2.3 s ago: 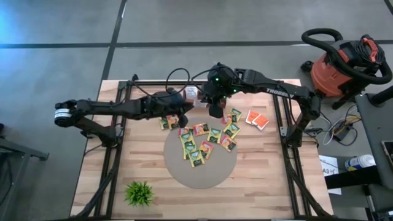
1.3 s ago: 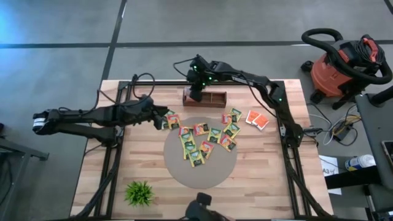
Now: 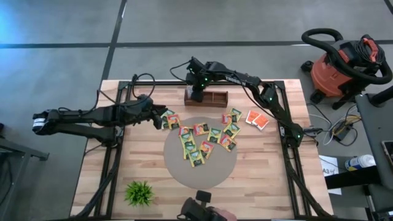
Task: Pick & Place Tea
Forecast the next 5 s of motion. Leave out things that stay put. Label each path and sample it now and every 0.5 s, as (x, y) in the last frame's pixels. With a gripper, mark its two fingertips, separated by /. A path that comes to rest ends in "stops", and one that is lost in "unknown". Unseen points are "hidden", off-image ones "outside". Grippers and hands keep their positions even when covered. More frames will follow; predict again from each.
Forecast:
orange and white tea packet: (253, 117) (253, 117) (253, 117) (253, 117) hidden (253, 117) (253, 117) hidden hidden hidden (227, 134)
orange and white tea packet: (260, 122) (260, 122) (260, 122) (260, 122) (260, 122) (260, 122) (260, 122) (261, 121) (262, 119) hidden (232, 139)
robot's right gripper: (194, 91)/(194, 91) (195, 90)/(196, 87) (205, 94)/(206, 91) (233, 108)/(235, 106) (255, 124)/(258, 121) (258, 128)/(264, 123) (257, 128)/(263, 121) (259, 124)/(261, 121) (257, 124)/(257, 124) (245, 131)/(245, 131) (231, 139)/(231, 139)

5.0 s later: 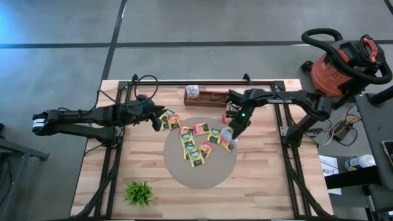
orange and white tea packet: (227, 134) (217, 139) (214, 138) (214, 139) (214, 139) (214, 139) (214, 140) (214, 140) (213, 142) stops
orange and white tea packet: (232, 139) (223, 142) (222, 140) (222, 140) (222, 141) (223, 142) (223, 142) (222, 143) stops
robot's left gripper: (164, 107)/(166, 110) (164, 108)/(166, 110) (165, 109)/(167, 111) (165, 109)/(167, 111) (165, 110)/(166, 112) (169, 117)/(170, 119) (193, 129)/(194, 132) (204, 142)/(205, 145) (211, 149)/(211, 151) stops
robot's right gripper: (231, 139)/(231, 139) (223, 141)/(224, 141) (220, 134)/(221, 132) (216, 135)/(218, 130) (213, 136)/(215, 132) (217, 134)/(220, 129) (218, 138)/(221, 134) (216, 138)/(218, 134) (216, 140)/(217, 136) (214, 141)/(214, 137) (212, 140)/(212, 135)

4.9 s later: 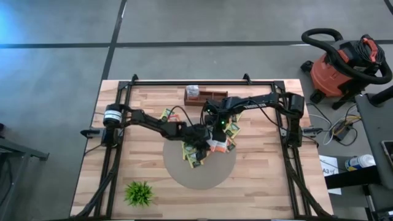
orange and white tea packet: (212, 144) (211, 144) (211, 144) (212, 145) (212, 143) (207, 129) hidden hidden hidden hidden (194, 94)
robot's left gripper: (210, 146)/(210, 149) (208, 148)/(208, 151) (207, 147)/(207, 150) (208, 149)/(209, 151) (208, 146)/(209, 148) (205, 136)/(206, 139) (179, 118)/(181, 120) (167, 116)/(169, 118) stops
robot's right gripper: (212, 140)/(212, 136) (212, 138)/(212, 133) (212, 140)/(212, 135) (211, 142)/(211, 137) (211, 142)/(211, 138) (209, 131)/(209, 131) (195, 99)/(195, 99) (194, 95)/(194, 95) (195, 96)/(195, 96) (195, 96)/(196, 91) (205, 103)/(206, 99)

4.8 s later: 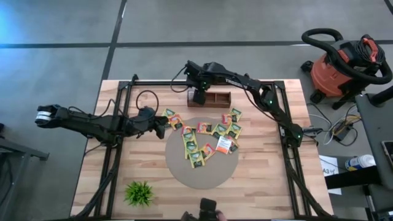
orange and white tea packet: (223, 145) (223, 145) (223, 145) (223, 145) (223, 145) (223, 144) (222, 144) (222, 144) (222, 137) (217, 122) (214, 112)
robot's left gripper: (166, 118)/(168, 119) (167, 118)/(168, 120) (180, 125)/(181, 127) (210, 140)/(211, 142) (222, 151)/(223, 154) (220, 151)/(221, 154) (220, 149)/(221, 152) (219, 149)/(220, 151) (220, 149)/(221, 151) (221, 145)/(222, 148) (202, 124)/(204, 126)
robot's right gripper: (199, 94)/(200, 89) (196, 96)/(197, 92) (225, 122)/(228, 120) (232, 140)/(235, 136) (230, 142)/(232, 138) (227, 144)/(229, 140) (223, 143)/(225, 138) (224, 139)/(225, 134) (223, 141)/(224, 138) (222, 136)/(222, 136) (206, 104)/(206, 104)

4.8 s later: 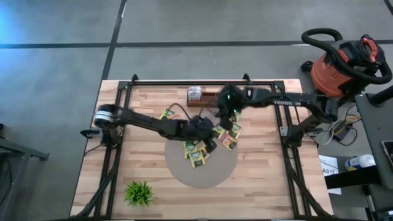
orange and white tea packet: (214, 112) hidden hidden hidden hidden (195, 95) stops
robot's left gripper: (214, 131)/(216, 134) (185, 122)/(187, 124) (167, 120)/(169, 121) (162, 118)/(164, 120) (162, 118)/(164, 120) (163, 118)/(165, 120) (167, 119)/(169, 120) (172, 122)/(174, 124) (176, 124)/(178, 126) (199, 125)/(200, 127) (215, 122)/(217, 124)
robot's right gripper: (214, 115)/(214, 115) (197, 98)/(197, 98) (197, 94)/(197, 94) (199, 98)/(199, 98) (198, 100)/(199, 97) (198, 96)/(199, 90) (203, 102)/(204, 98) (225, 112)/(228, 109) (234, 115)/(238, 113) (234, 118)/(238, 116) (231, 120)/(234, 118)

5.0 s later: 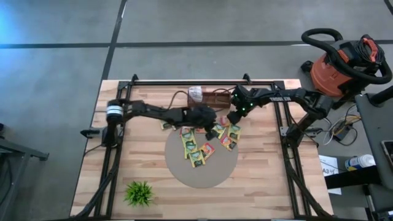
red and yellow tea packet: (228, 120) (228, 121) (228, 121) (228, 121) (226, 119) (223, 114) (215, 97) (210, 93) (209, 93) stops
robot's left gripper: (215, 122)/(217, 124) (219, 126)/(220, 128) (219, 125)/(220, 127) (220, 124)/(221, 127) (221, 124)/(222, 127) (220, 124)/(221, 126) (203, 114)/(205, 116) (186, 113)/(188, 115) (182, 113)/(184, 114) stops
robot's right gripper: (231, 120)/(234, 118) (229, 121)/(231, 119) (230, 121)/(232, 119) (230, 121)/(233, 120) (228, 119)/(230, 118) (226, 115)/(226, 115) (217, 89)/(217, 89) (212, 91)/(212, 91) (211, 93)/(211, 93) (211, 90)/(211, 90) (210, 92)/(210, 89)

